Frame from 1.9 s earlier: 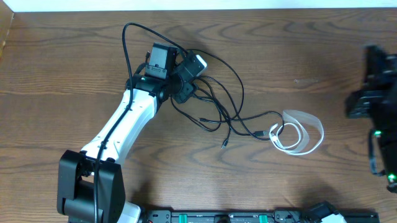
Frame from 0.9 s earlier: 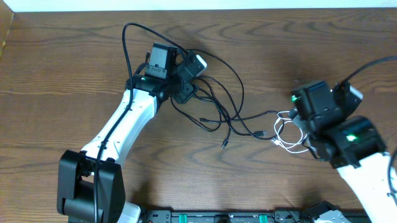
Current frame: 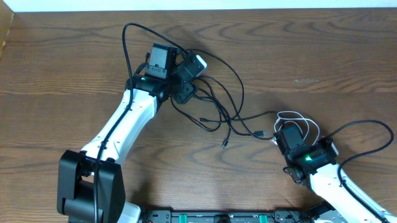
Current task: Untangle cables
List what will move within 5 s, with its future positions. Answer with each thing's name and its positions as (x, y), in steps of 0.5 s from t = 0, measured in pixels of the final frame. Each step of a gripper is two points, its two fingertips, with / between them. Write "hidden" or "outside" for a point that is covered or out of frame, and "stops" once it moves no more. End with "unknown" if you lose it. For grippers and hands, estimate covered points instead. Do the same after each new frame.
white cable: (295, 131) (295, 131) (294, 130) (293, 127) (291, 121) (280, 115) (270, 111) stops
robot's left gripper: (183, 74)/(196, 87) (183, 74)/(196, 88) (183, 74)/(196, 88) (183, 74)/(196, 88) (183, 74)/(196, 88) (183, 74)/(196, 88) (183, 74)/(196, 88) (184, 86)/(193, 93) (180, 88)/(194, 91) (173, 77)/(188, 77) (175, 80)/(187, 80)
robot's right gripper: (297, 151)/(304, 163) (297, 135)/(310, 157) (293, 128)/(311, 153) (302, 136)/(302, 136) (310, 98)/(310, 98) (338, 66)/(338, 66) (311, 86)/(317, 87) (272, 119)/(306, 124) (267, 116)/(299, 120) stops

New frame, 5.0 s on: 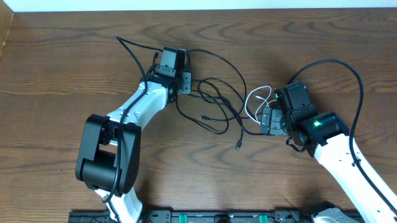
white cable: (269, 110) (269, 110) (267, 109) (261, 105) (244, 99) (239, 98) stops
black cable bundle: (220, 103) (220, 103) (220, 103) (212, 104) (184, 102) (178, 104) stops
robot's left gripper: (175, 80)/(187, 80) (172, 79)/(184, 80) (178, 85)/(179, 85) (175, 85)/(176, 85) (147, 50)/(148, 50) (142, 52)/(144, 52) (143, 54)/(144, 54) (144, 58)/(146, 58) stops
robot's right gripper: (265, 118)/(298, 122) (259, 121)/(290, 124) (256, 122)/(288, 125) (256, 122)/(288, 125) (256, 122)/(288, 124) (256, 122)/(288, 124) (241, 128)/(271, 123) (226, 126)/(250, 112) (221, 102)/(247, 91) (225, 90)/(251, 87) (223, 85)/(248, 92)

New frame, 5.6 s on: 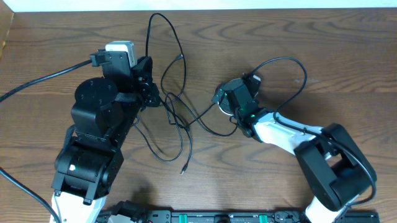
white cable: (236, 98) (237, 99) (230, 103) (251, 95) (273, 89) (279, 89) (286, 83) (279, 94) (263, 116) stops
black cable bundle: (177, 107) (177, 107) (178, 109) (188, 110) (200, 113) (204, 117) (204, 116) (206, 117) stops
robot's left gripper: (147, 59)/(148, 59) (147, 59)/(148, 59) (147, 60)/(149, 60) (147, 60)/(149, 60) (136, 60)/(161, 60) (131, 62)/(168, 63) (138, 64)/(173, 65) stops
robot's right gripper: (218, 89)/(241, 101) (220, 87)/(231, 92) (220, 95)/(220, 95) (250, 80)/(250, 80) (281, 80)/(281, 80) (283, 80)/(283, 80) (304, 68)/(304, 68) (315, 65)/(316, 64) (303, 76)/(330, 76) (264, 105)/(303, 101) (246, 114)/(277, 110)

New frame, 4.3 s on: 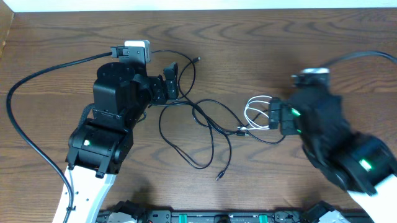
white cable: (262, 115) (262, 115) (262, 115) (261, 115) (259, 115) (265, 110) (279, 103) (313, 103) (348, 103) (353, 110) (346, 123)
robot's left gripper: (140, 65)/(175, 65) (140, 65)/(175, 65) (140, 65)/(175, 65) (140, 65)/(175, 65) (140, 66)/(175, 66) (144, 69)/(178, 69) (147, 70)/(180, 70) stops
robot's right gripper: (274, 101)/(315, 98) (251, 111)/(285, 106) (248, 115)/(279, 112) (264, 118)/(272, 118) (265, 118)/(265, 118) (270, 96)/(270, 96) (300, 69)/(300, 69) (367, 45)/(367, 45) outside outside outside

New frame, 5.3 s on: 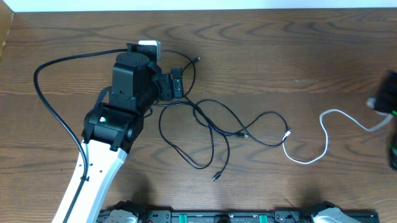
white cable: (338, 129) (332, 122) (327, 123) (322, 123) (319, 123) (319, 123) (319, 123) (319, 123) (320, 124) (319, 116) (316, 95)
robot's right gripper: outside (396, 60)/(396, 60) (387, 67)/(387, 67) (363, 61)/outside (321, 82)/(351, 102) (287, 93)/(311, 113) (287, 103)/(313, 117) (292, 106)/(314, 124) (308, 115)/(311, 118) (310, 121)/(310, 121) (328, 70)/(328, 70)

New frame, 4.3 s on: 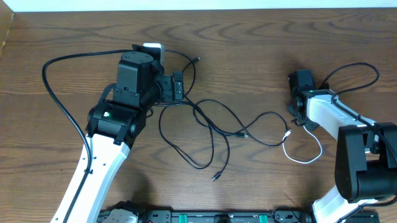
white cable: (321, 125) (317, 103) (314, 82) (322, 70) (327, 76) hidden hidden (391, 82) hidden (391, 91) (390, 94)
robot's left gripper: (148, 74)/(181, 75) (148, 75)/(180, 76) (148, 77)/(180, 77) (148, 78)/(180, 78) (148, 79)/(180, 79) (149, 79)/(181, 80) stops
robot's right gripper: (309, 117)/(309, 117) (319, 87)/(319, 87) (343, 58)/(343, 58) (336, 41)/(336, 41) (360, 49)/(360, 49) outside outside outside outside outside outside

